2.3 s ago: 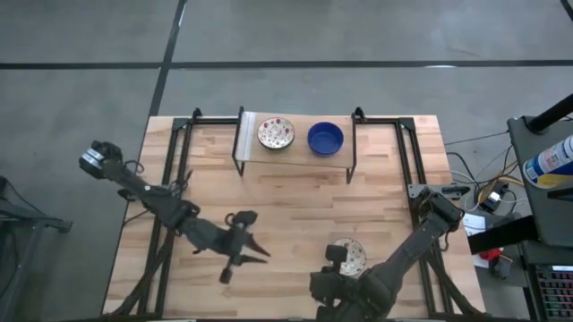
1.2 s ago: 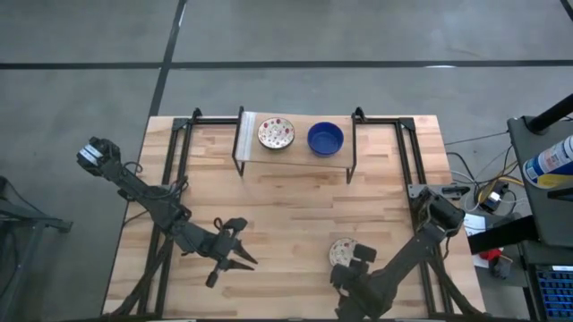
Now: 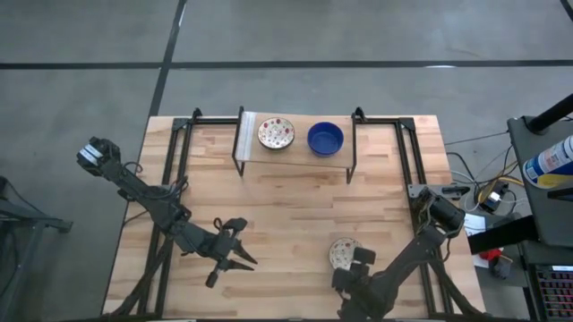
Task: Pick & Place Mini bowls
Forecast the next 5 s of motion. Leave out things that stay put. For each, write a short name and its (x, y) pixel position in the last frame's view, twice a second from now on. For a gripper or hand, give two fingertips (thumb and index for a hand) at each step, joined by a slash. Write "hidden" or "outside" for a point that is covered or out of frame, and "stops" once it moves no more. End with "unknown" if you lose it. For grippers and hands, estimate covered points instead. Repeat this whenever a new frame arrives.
white floral mini bowl: (346, 254) (349, 253) (345, 257) (327, 259) (305, 257) (298, 259) (291, 260) (291, 260) (288, 261) (286, 261) (284, 259)
robot's left gripper: (256, 264)/(254, 269) (255, 263)/(253, 268) (255, 263)/(253, 268) (257, 259)/(255, 264) (260, 256)/(257, 261) (263, 249)/(261, 254) (273, 256)/(270, 261) (272, 255)/(269, 260) (273, 258)/(270, 263) stops
robot's right gripper: (350, 277)/(351, 271) (350, 274)/(350, 272) (348, 273)/(348, 273) (334, 278)/(334, 278) (313, 275)/(313, 275) (303, 277)/(303, 277) (302, 279)/(302, 279) (302, 279)/(302, 279) (299, 279)/(299, 279) (297, 277)/(297, 277) (295, 274)/(295, 274)

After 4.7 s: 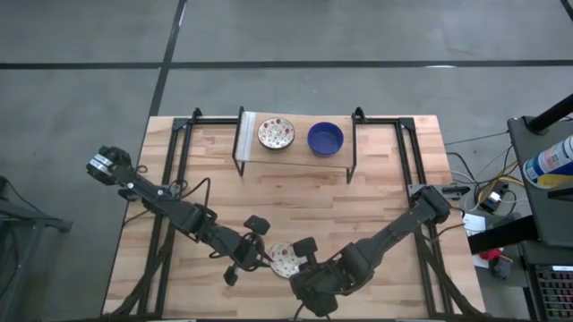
white floral mini bowl: (286, 260) (283, 258) (282, 257) (280, 258) (279, 259) (279, 258) (278, 258) (277, 257) (278, 251) (278, 235) (269, 219)
robot's left gripper: (273, 260)/(270, 265) (270, 261)/(267, 265) (269, 261)/(267, 266) (272, 262)/(269, 266) (273, 262)/(271, 266) (275, 263)/(272, 269) (276, 261)/(272, 270) (274, 262)/(272, 268) (273, 266)/(272, 267) (270, 255)/(270, 255) (265, 235)/(265, 235)
robot's right gripper: (297, 277)/(297, 277) (294, 273)/(294, 273) (292, 273)/(292, 273) (292, 273)/(292, 273) (292, 274)/(292, 274) (291, 274)/(291, 274) (291, 273)/(291, 273) (290, 272)/(290, 272) (290, 270)/(290, 270) (289, 270)/(288, 262) (301, 275)/(300, 266)

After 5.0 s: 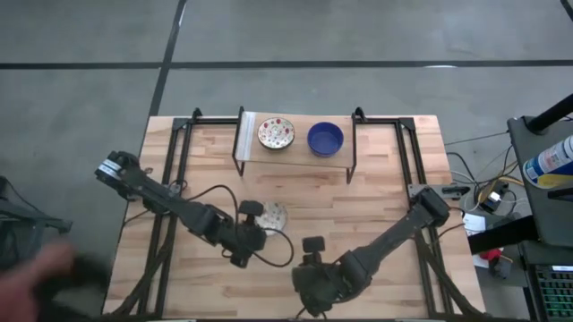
white floral mini bowl: (269, 219) (268, 181) (269, 140) (270, 125) (272, 127) stops
passerby's hand: (56, 248)/(68, 247) (93, 90)/(106, 93) (63, 29)/(69, 39) outside outside outside outside outside outside outside outside
robot's left gripper: (265, 235)/(265, 235) (263, 203)/(263, 203) (268, 159)/(268, 159) (268, 132)/(268, 132) (271, 139)/(271, 139) (275, 145)/(275, 145) (273, 144)/(273, 145) (273, 139)/(274, 144) (276, 136)/(276, 141) (278, 137)/(279, 142) (276, 130)/(277, 136)

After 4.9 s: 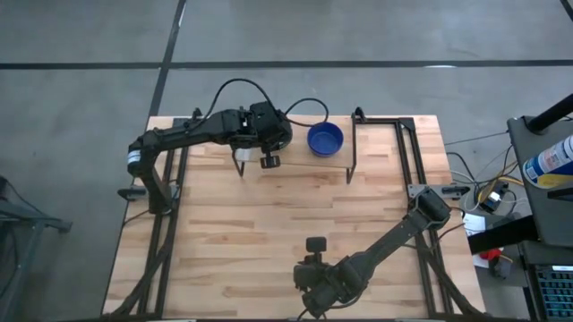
robot's left gripper: (276, 132)/(277, 137) (274, 143)/(274, 143) (267, 171)/(267, 171) (252, 193)/(252, 193) (246, 201)/(246, 201) (232, 199)/(232, 199) (219, 205)/(219, 205) (219, 206)/(219, 206) (224, 206)/(224, 206) stops
robot's right gripper: (299, 266)/(299, 263) (301, 258)/(301, 257) (299, 253)/(299, 253) (301, 249)/(301, 249) (320, 232)/(320, 232) (338, 224)/(338, 224) (355, 216)/(355, 216) (363, 209)/(363, 209) stops

